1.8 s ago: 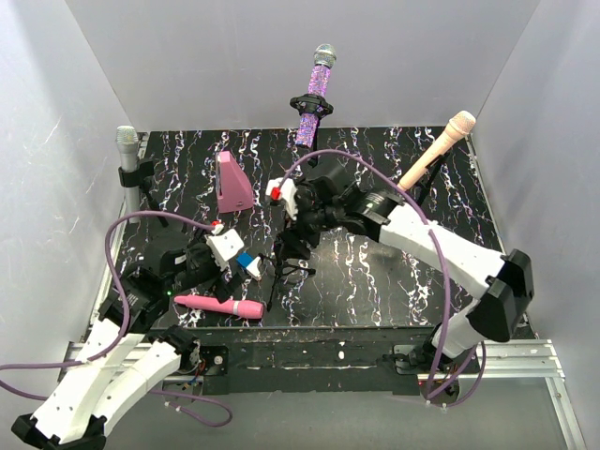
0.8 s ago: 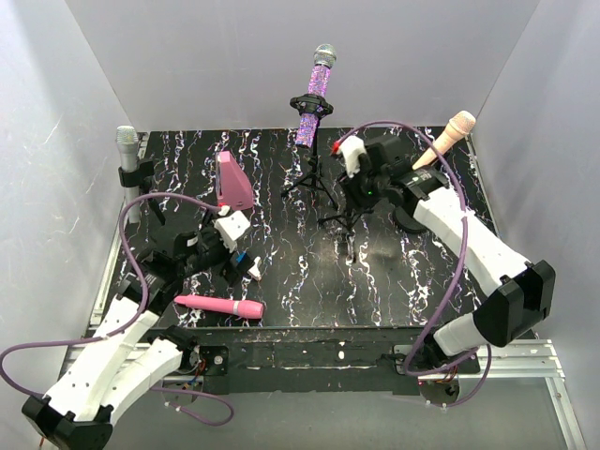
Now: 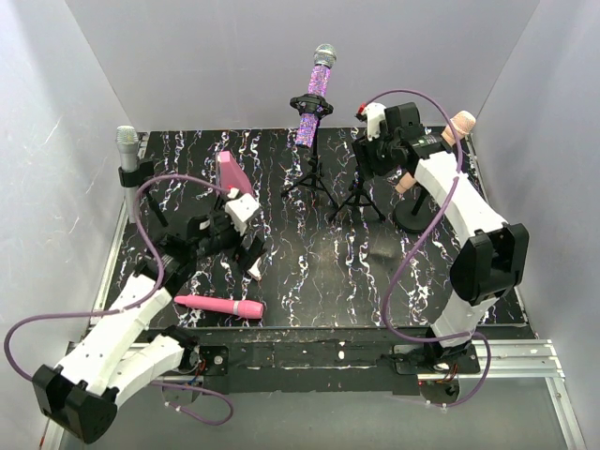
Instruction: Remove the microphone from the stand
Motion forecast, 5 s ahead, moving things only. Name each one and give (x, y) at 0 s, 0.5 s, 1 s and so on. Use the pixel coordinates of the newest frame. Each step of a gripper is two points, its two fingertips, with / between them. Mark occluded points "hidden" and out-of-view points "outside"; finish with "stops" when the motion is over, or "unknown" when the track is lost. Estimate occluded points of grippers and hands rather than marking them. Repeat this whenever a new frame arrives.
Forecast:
purple glitter microphone: (315, 96) (315, 96) (315, 96) (315, 96) (313, 97) (296, 107) (290, 124) (295, 135) (303, 143) stops
black tripod stand with ring mount: (313, 155) (313, 155) (313, 155) (313, 155) (312, 156) (301, 167) (285, 189) (291, 198) (304, 203) stops
robot's left gripper: (244, 221)/(267, 248) (276, 162)/(301, 185) (284, 146)/(310, 167) (277, 133)/(301, 162) (278, 128)/(300, 160) (271, 133)/(298, 159) (261, 141)/(288, 167) (268, 151)/(291, 179) (272, 156)/(295, 185) (268, 156)/(293, 185) (270, 143)/(291, 178)
robot's right gripper: (359, 173)/(377, 164) (354, 160)/(373, 146) (325, 144)/(336, 130) (314, 127)/(322, 116) (314, 124)/(316, 121) (297, 138)/(300, 135) (286, 160)/(290, 158) (303, 163)/(307, 160) (300, 190)/(312, 179) (307, 217)/(321, 198) (328, 165)/(340, 156)

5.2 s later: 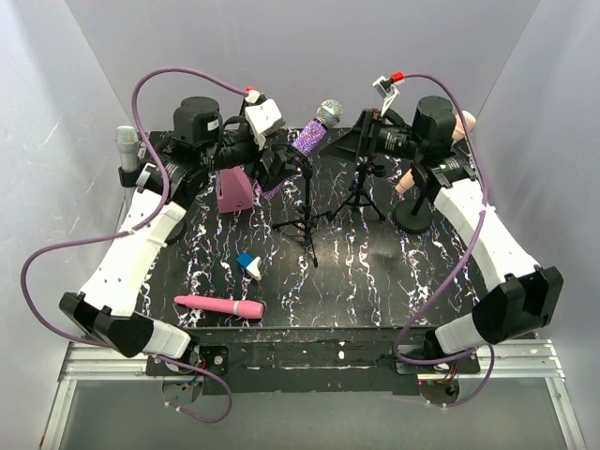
purple glitter microphone: (301, 148) (300, 147) (300, 148) (305, 143) (309, 135) (316, 100) (332, 71) (355, 61) (344, 76) (334, 74) (325, 70)
black tripod stand with ring mount: (304, 203) (304, 203) (304, 203) (309, 198) (314, 196) stops
robot's left gripper: (278, 134)/(298, 170) (284, 131)/(297, 165) (290, 147)/(293, 160) (299, 150)/(300, 154) (307, 145)/(307, 149) (317, 157)/(317, 161) (315, 147)/(319, 182) (310, 103)/(327, 141) (342, 95)/(357, 123) (343, 93)/(354, 109) (336, 88)/(345, 101)
robot's right gripper: (320, 149)/(330, 146) (312, 130)/(320, 134) (307, 132)/(310, 134) (312, 124)/(316, 129) (306, 114)/(310, 119) (307, 83)/(310, 88) (344, 39)/(349, 40) (368, 34)/(374, 27) (333, 63)/(338, 53) (326, 63)/(332, 53) (322, 78)/(334, 57)

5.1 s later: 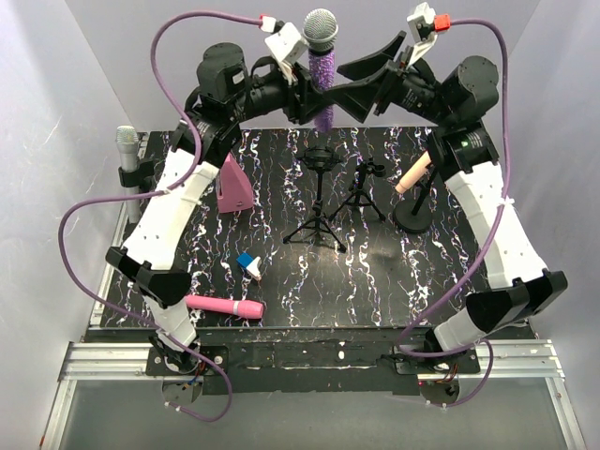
purple glitter microphone: (322, 68) (272, 147) (236, 212) (231, 249) (226, 286) (229, 286) stops
pink microphone: (220, 306) (220, 306) (220, 305) (220, 304) (220, 302) (217, 316) (214, 328) (213, 334) stops
robot's left gripper: (326, 82)/(336, 95) (268, 111)/(277, 129) (219, 247)/(218, 263) (211, 294)/(206, 307) (215, 286)/(211, 298) (220, 277)/(214, 296) (222, 279)/(218, 293) (226, 269)/(220, 290) (231, 298)/(219, 325) (242, 296)/(230, 322) (290, 197)/(301, 224)
robot's right gripper: (324, 88)/(337, 68) (357, 142)/(377, 117) (390, 232)/(411, 211) (378, 254)/(393, 236) (377, 255)/(391, 238) (375, 254)/(388, 236) (374, 252)/(387, 235) (373, 250)/(386, 233) (373, 250)/(387, 232) (373, 247)/(386, 230) (354, 237)/(364, 224)

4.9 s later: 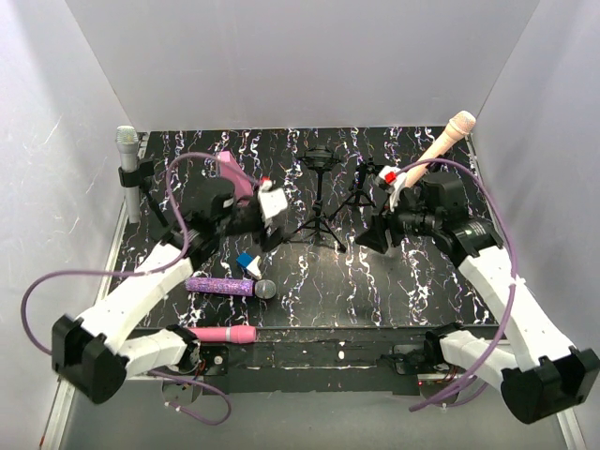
purple glitter microphone: (231, 287) (231, 287) (231, 287) (231, 287) (231, 287) (229, 294) (227, 308) stops
black tripod stand with ring mount: (317, 199) (320, 197) (320, 196) (316, 197) (311, 201) (303, 216) (297, 234) (298, 230) (301, 222) (300, 205) (299, 193)
robot's left gripper: (285, 207)/(294, 235) (314, 177)/(326, 194) (326, 176)/(331, 184) (277, 175)/(300, 193) (248, 194)/(270, 216) (242, 187)/(261, 215) (268, 169)/(280, 201) (303, 180)/(305, 191) (304, 173)/(305, 177) (286, 144)/(289, 147) (278, 137)/(281, 139)
robot's right gripper: (356, 239)/(366, 225) (352, 227)/(362, 214) (345, 229)/(354, 218) (320, 190)/(335, 180) (313, 181)/(314, 181) (297, 208)/(297, 208) (289, 220)/(289, 219) (288, 219)/(287, 217) (307, 207)/(310, 191) (314, 190)/(327, 185) (304, 209)/(311, 210)

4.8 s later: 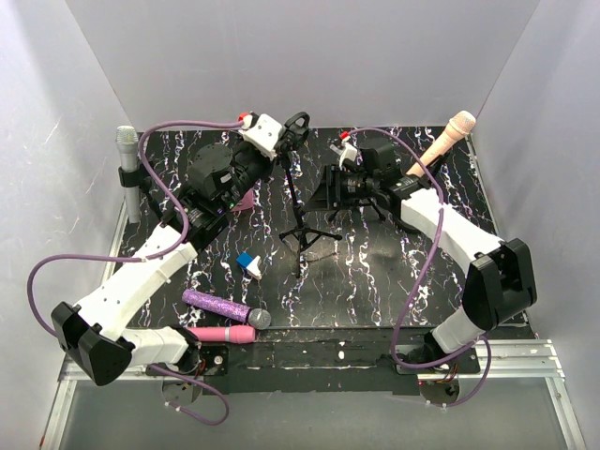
robot's right gripper: (305, 207)/(313, 207) (300, 209)/(308, 212) (301, 208)/(301, 208) (304, 202)/(304, 202) (310, 220)/(314, 192) (303, 214)/(315, 204) (302, 211)/(316, 210) (308, 209)/(323, 211) (312, 225)/(324, 221) (309, 201)/(319, 199) (320, 226)/(330, 225)

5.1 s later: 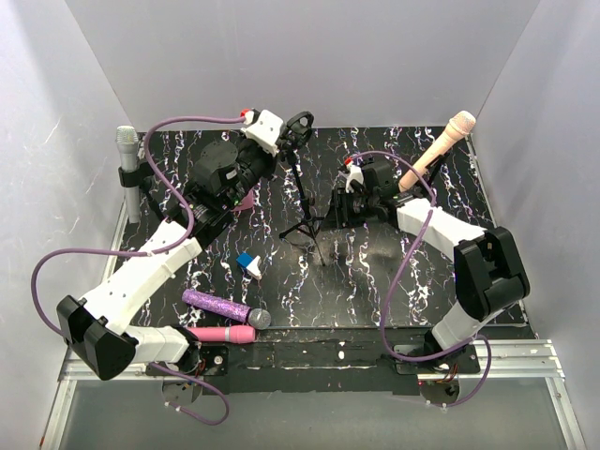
black tripod stand with ring mount: (302, 189) (308, 179) (308, 167) (306, 160) (306, 161) (306, 161) (306, 162) (307, 165) (309, 167) (313, 167) (317, 166)
robot's left gripper: (282, 138)/(285, 140) (303, 124)/(306, 127) (318, 113)/(321, 115) (294, 104)/(316, 128) (264, 115)/(295, 149) (278, 139)/(307, 167) (304, 128)/(321, 146) (300, 148)/(314, 166) (297, 159)/(314, 181) (282, 156)/(301, 184) (290, 162)/(306, 192)
robot's right gripper: (322, 227)/(331, 226) (325, 207)/(334, 203) (330, 205)/(339, 200) (331, 209)/(340, 204) (333, 209)/(341, 204) (328, 141)/(342, 128) (318, 120)/(329, 114) (313, 132)/(323, 129) (317, 139)/(328, 135) (321, 142)/(335, 136) (335, 148)/(349, 138)

